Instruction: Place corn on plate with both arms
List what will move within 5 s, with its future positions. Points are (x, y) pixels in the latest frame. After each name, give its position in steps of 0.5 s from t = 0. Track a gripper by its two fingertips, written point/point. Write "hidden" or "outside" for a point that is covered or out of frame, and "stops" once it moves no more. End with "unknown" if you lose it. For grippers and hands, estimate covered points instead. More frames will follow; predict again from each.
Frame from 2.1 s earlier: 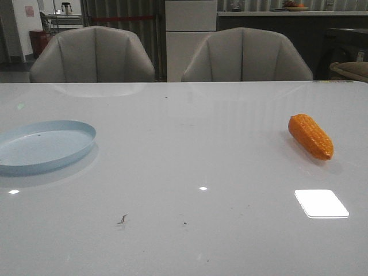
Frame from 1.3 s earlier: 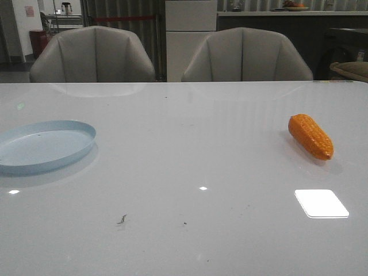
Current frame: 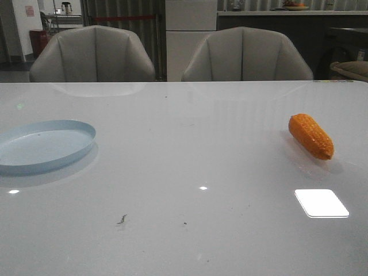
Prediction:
light blue plate: (40, 147) (40, 147) (40, 147) (40, 147) (45, 146) (60, 120) (80, 74) (149, 63) (179, 97) (182, 148) (182, 148)
robot's left gripper: outside outside outside outside/(8, 124) outside/(8, 149) outside/(6, 139) (33, 73)/(39, 71) (113, 61)/(118, 59) (138, 96)/(144, 94) (134, 134)/(147, 129) (105, 72)/(121, 68)

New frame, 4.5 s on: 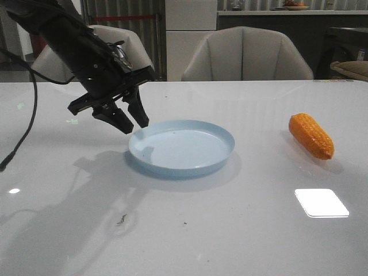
orange corn cob: (311, 136) (311, 136) (311, 136) (311, 136) (311, 136) (304, 122) (254, 78) (186, 104) (186, 141) (185, 144) (185, 144)
robot's left gripper: (134, 134)/(147, 129) (104, 71)/(121, 67) outside outside outside outside outside stops
robot's right gripper: outside outside outside (311, 73)/(344, 75) (295, 127)/(325, 128) (292, 137)/(318, 138) (233, 72)/(255, 71) (165, 119)/(188, 114) (165, 154)/(191, 147) (167, 69)/(197, 67) outside

